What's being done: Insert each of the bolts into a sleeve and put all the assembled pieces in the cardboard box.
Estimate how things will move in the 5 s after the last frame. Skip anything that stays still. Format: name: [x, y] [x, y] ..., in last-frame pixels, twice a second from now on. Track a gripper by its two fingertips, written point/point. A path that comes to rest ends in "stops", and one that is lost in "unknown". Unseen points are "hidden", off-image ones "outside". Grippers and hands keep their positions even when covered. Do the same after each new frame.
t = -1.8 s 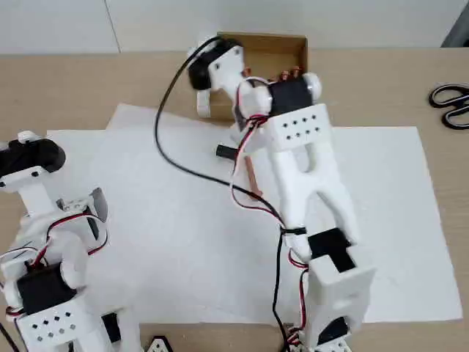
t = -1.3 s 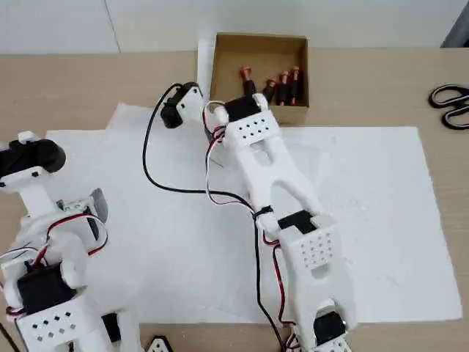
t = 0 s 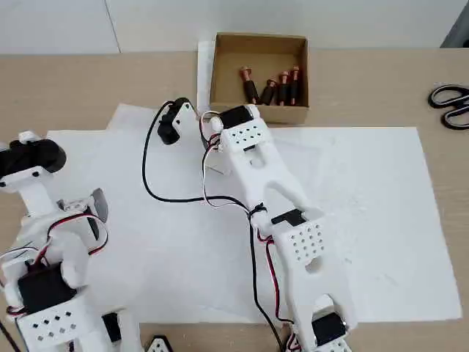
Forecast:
black sleeve: hidden hidden hidden [295, 137] [308, 169] [293, 188] [292, 191] [292, 193] [294, 188] [300, 166] hidden
left gripper: [61, 199]/[99, 188] [61, 199]/[99, 188] [61, 199]/[99, 188] [61, 199]/[99, 188] [61, 199]/[99, 188] [61, 199]/[99, 188] [61, 199]/[99, 188] [61, 199]/[99, 188] [65, 198]/[104, 188] [93, 186]/[132, 183] [144, 158]/[177, 159]
right gripper: [226, 161]/[237, 147] [229, 159]/[237, 147] [237, 129]/[248, 121] [288, 135]/[302, 134] [300, 166]/[315, 165] [286, 187]/[300, 185] [284, 190]/[300, 187] [276, 192]/[300, 189] [285, 186]/[303, 184] [308, 161]/[323, 160] [372, 152]/[387, 155]

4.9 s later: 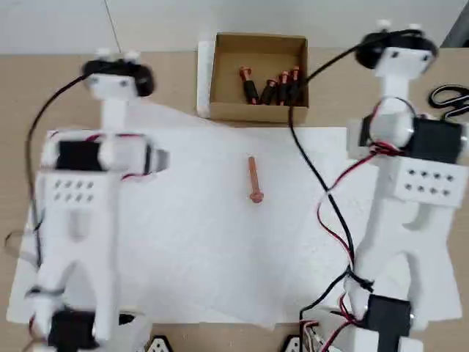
copper bolt: [254, 180] [254, 180] [254, 180] [254, 180] [245, 180] [243, 180] [254, 151] [218, 159] [209, 188] [208, 195] [208, 195]
left gripper: [132, 157]/[166, 157] [191, 164]/[222, 169] [249, 170]/[279, 181] [241, 177]/[267, 186] [238, 185]/[253, 192] [237, 186]/[248, 191] [246, 159]/[258, 165] [203, 152]/[200, 164] [198, 180]/[195, 191] [196, 186]/[193, 198] [184, 183]/[190, 183]
right gripper: [371, 150]/[385, 153] [378, 160]/[393, 163] [385, 170]/[400, 173] stops

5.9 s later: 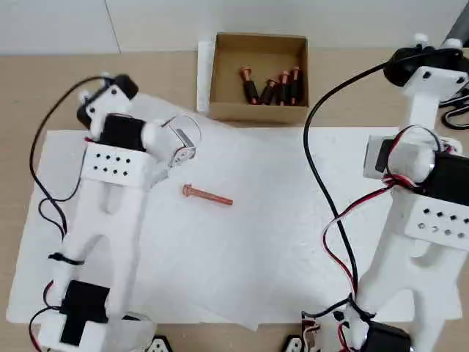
copper bolt: [207, 195] [207, 195] [208, 195] [206, 204] [197, 199] [186, 202] [181, 206] [181, 201] [180, 196] [183, 192] [185, 188]
left gripper: [163, 176]/[183, 156] [180, 199]/[194, 179] [187, 200]/[196, 186] [188, 203]/[196, 193] [183, 194]/[194, 187] [175, 194]/[187, 189] [173, 197]/[184, 194] [173, 194]/[185, 193] [174, 191]/[186, 192] [177, 187]/[189, 189] [179, 183]/[192, 185]

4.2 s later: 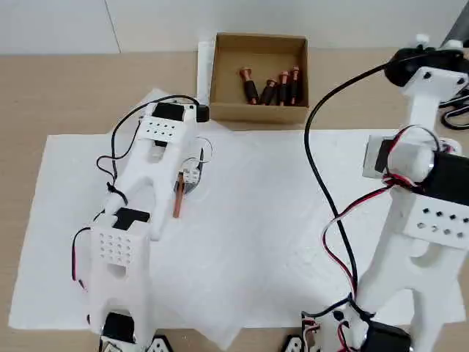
black sleeve: hidden hidden hidden hidden hidden hidden hidden hidden [346, 166] [332, 167] [309, 169]
copper bolt: [180, 194] [184, 190] [186, 189] [189, 192] [189, 192] [189, 192] [188, 181] [169, 147] [151, 147] [150, 158] [155, 157]
left gripper: [174, 190]/[186, 192] [178, 185]/[191, 187] [180, 182]/[193, 184] [181, 180]/[199, 183] [183, 179]/[199, 182] [185, 181]/[198, 184] [184, 172]/[197, 174] [163, 137]/[177, 138] [145, 137]/[159, 137] [144, 147]/[158, 148] [149, 146]/[163, 147]
right gripper: [385, 170]/[400, 173] [385, 170]/[400, 173] [385, 170]/[400, 173] [385, 170]/[400, 173] [385, 170]/[400, 173] [385, 170]/[400, 173] [385, 170]/[400, 173] [382, 169]/[397, 172] [352, 162]/[372, 163] [320, 160]/[342, 160] [297, 164]/[318, 163]

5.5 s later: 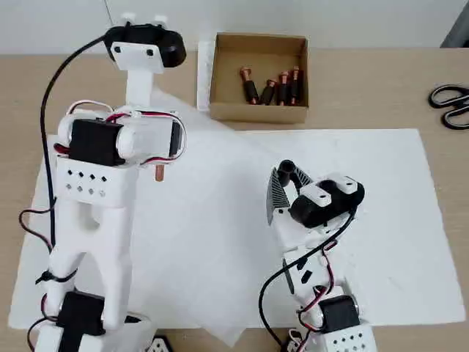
black sleeve: [286, 171] [274, 168] [267, 167] [266, 169] [265, 172] [263, 175] [262, 177] hidden hidden hidden hidden
copper bolt: [160, 156] [199, 116] [226, 93] [235, 94] [244, 96] [253, 102] [261, 112] [266, 125] [269, 137] [269, 144] [267, 154]
left gripper: [154, 144]/[169, 146] [189, 111]/[208, 114] [214, 92]/[236, 96] [223, 94]/[246, 97] [232, 96]/[255, 98] [243, 101]/[265, 104] [252, 109]/[274, 112] [256, 122]/[278, 126] [259, 133]/[281, 138] [260, 141]/[281, 146] [258, 149]/[278, 155]
right gripper: [275, 168]/[295, 166] [263, 165]/[284, 162] [255, 165]/[277, 160] [255, 168]/[275, 163] [254, 171]/[274, 165] [252, 174]/[272, 169] [251, 176]/[271, 172] stops

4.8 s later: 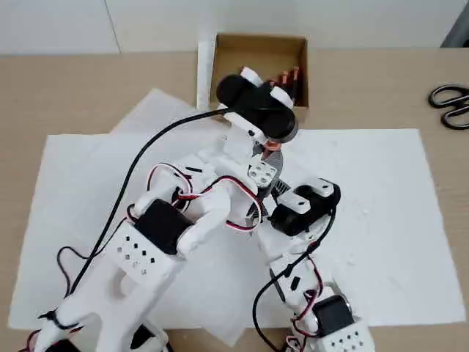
black sleeve: hidden hidden hidden hidden [261, 180] [264, 179] [277, 163] [298, 78] [270, 58] [251, 70] [248, 77]
copper bolt: [270, 149] [263, 161] [262, 164] [261, 170] [261, 176] [265, 174] [278, 157] [300, 69] hidden hidden [251, 78]
left gripper: [261, 145]/[281, 150] [254, 155]/[273, 162] [252, 159]/[271, 167] [246, 165]/[272, 177] [223, 156]/[264, 170] [165, 141]/[208, 145] [96, 159]/[136, 150] [98, 181]/[138, 173] [95, 187]/[135, 179] stops
right gripper: [249, 177]/[269, 172] [250, 177]/[270, 172] [249, 177]/[268, 172] [249, 177]/[269, 173] [250, 178]/[271, 173] [252, 175]/[274, 170] [266, 157]/[289, 152] [286, 75]/[313, 69] [265, 62]/[279, 51] [252, 78]/[256, 65] [251, 84]/[255, 71]

